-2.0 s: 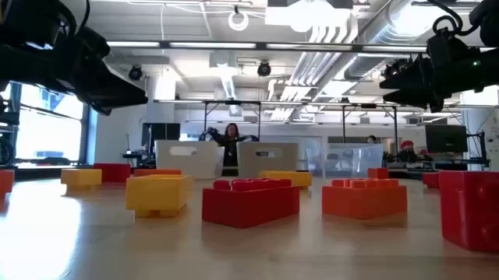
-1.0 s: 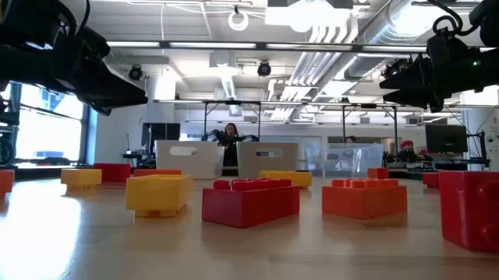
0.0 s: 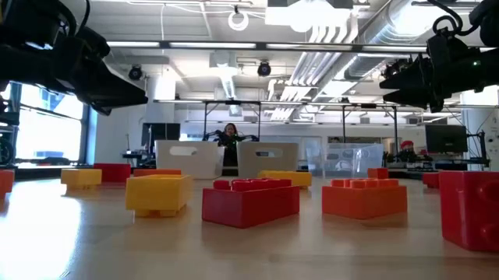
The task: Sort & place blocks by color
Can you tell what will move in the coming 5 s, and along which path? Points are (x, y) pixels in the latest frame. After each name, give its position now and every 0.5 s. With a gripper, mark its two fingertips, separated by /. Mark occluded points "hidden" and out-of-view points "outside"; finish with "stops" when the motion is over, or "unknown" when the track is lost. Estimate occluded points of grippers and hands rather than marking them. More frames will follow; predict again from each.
robot's left gripper: (148, 100)/(146, 95) (148, 100)/(146, 95) (148, 100)/(146, 95) (148, 100)/(146, 95) (148, 100)/(146, 95) (149, 101)/(147, 97) (154, 77)/(154, 75) (151, 63)/(149, 59) (137, 88)/(130, 87) (124, 128)/(113, 129) (120, 150)/(106, 153)

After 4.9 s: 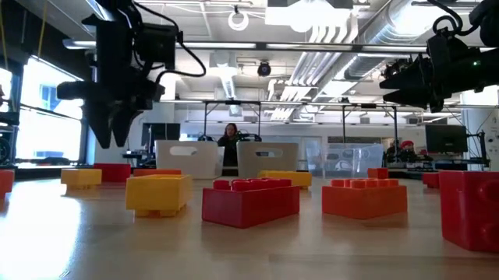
red toy brick: (112, 173) (116, 170) (121, 166) (125, 163) (185, 105) (200, 106) (196, 131) hidden hidden hidden hidden
robot's left gripper: (120, 147)/(106, 148) (115, 164)/(100, 167) (115, 175)/(107, 178) (130, 166)/(127, 167) (192, 105)/(191, 107) (205, 107)/(206, 108) (200, 134)/(201, 135) (200, 141)/(201, 143) (194, 115)/(198, 117) (185, 104)/(188, 104) (189, 101)/(190, 100)
robot's right gripper: (379, 87)/(382, 98) (379, 87)/(382, 98) (379, 87)/(382, 98) (379, 87)/(382, 98) (379, 87)/(382, 98) (379, 87)/(382, 98) (379, 87)/(382, 98) (379, 83)/(381, 99) (379, 83)/(382, 100) (384, 49)/(378, 70) (399, 9)/(384, 35)

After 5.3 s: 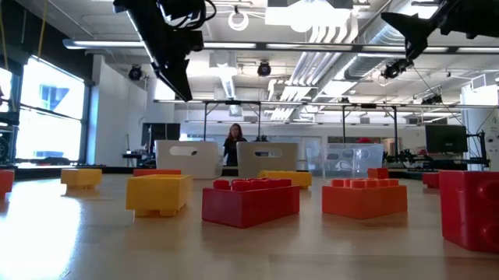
orange toy brick: (364, 198) (364, 198) (364, 198) (364, 198) (364, 198) (364, 198) (364, 198) (357, 184) (340, 150) (322, 115) (316, 101)
robot's right gripper: outside/(379, 16) outside/(358, 25) (397, 4)/(361, 30) (403, 21)/(358, 48) (401, 83)/(351, 100) (406, 137)/(350, 148) (405, 178)/(345, 181) (399, 210)/(342, 208) (372, 201)/(348, 202) (315, 137)/(309, 136) (314, 84)/(318, 82)

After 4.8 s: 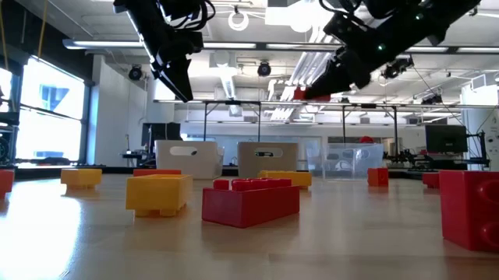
orange toy brick: (312, 94) (321, 111) (331, 127) (340, 144) (338, 173) stops
yellow toy brick: (159, 195) (159, 195) (159, 195) (159, 195) (159, 195) (159, 195) (159, 195) (159, 195) (159, 195) (159, 195) (174, 194)
robot's left gripper: (187, 101)/(191, 100) (190, 99)/(193, 98) (199, 91)/(201, 88) (201, 83)/(198, 78) (196, 67)/(183, 62) (208, 46)/(189, 45) (209, 70)/(177, 77) (197, 102)/(155, 113) (187, 152)/(137, 164) (190, 159)/(141, 172) (197, 175)/(150, 190)
robot's right gripper: (305, 96)/(306, 94) (327, 86)/(332, 85) (329, 124)/(335, 124) (329, 151)/(335, 151) (328, 151)/(339, 152) (321, 120)/(332, 125) (315, 104)/(324, 112) (314, 104)/(322, 112) (315, 107)/(324, 115) stops

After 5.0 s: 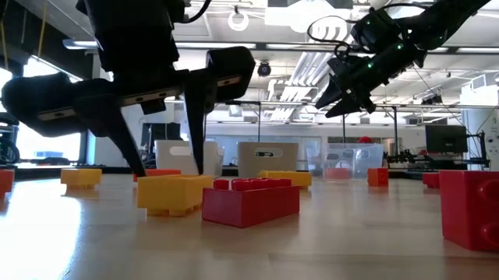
yellow toy brick: (174, 194) (177, 189) (185, 186) (202, 170) (246, 115) (258, 98) (256, 102) (260, 107) (257, 117) hidden hidden
robot's left gripper: (197, 175)/(150, 190) (200, 190)/(152, 205) (198, 197)/(164, 208) (210, 186)/(197, 191) (254, 115)/(249, 118) (260, 104)/(260, 106) (254, 103)/(256, 102) (261, 113)/(264, 112) (260, 121)/(264, 120) (257, 120)/(264, 118) (250, 107)/(256, 102)
robot's right gripper: (316, 108)/(325, 116) (316, 108)/(325, 116) (317, 110)/(326, 118) (317, 110)/(326, 118) (314, 104)/(320, 115) (316, 104)/(320, 115) (332, 116)/(334, 128) (362, 126)/(361, 140) (408, 134)/(391, 145) (434, 132)/(407, 142) (463, 118)/(423, 128)

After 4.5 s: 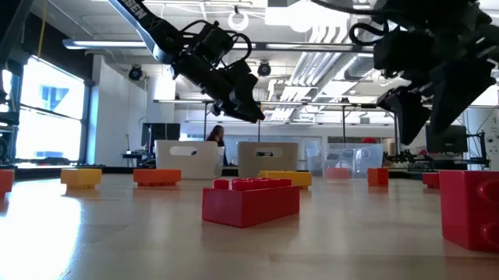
orange toy brick: hidden hidden hidden hidden hidden hidden hidden (404, 135) (357, 101) (326, 87) (333, 118)
robot's left gripper: (257, 120)/(264, 118) (250, 107)/(256, 102) (256, 92)/(260, 86) (255, 94)/(260, 87) (254, 94)/(259, 88) (254, 95)/(258, 89) (250, 100)/(255, 94) (239, 111)/(243, 106) (231, 118)/(232, 113) (224, 120)/(223, 115) (222, 120)/(222, 115)
robot's right gripper: (434, 132)/(407, 142) (463, 118)/(423, 128) (495, 142)/(445, 147) outside/(453, 168) outside/(454, 146) outside/(478, 171) outside (472, 179)/(451, 175) (346, 100)/(342, 97) (321, 86)/(324, 84) (332, 126)/(336, 125)

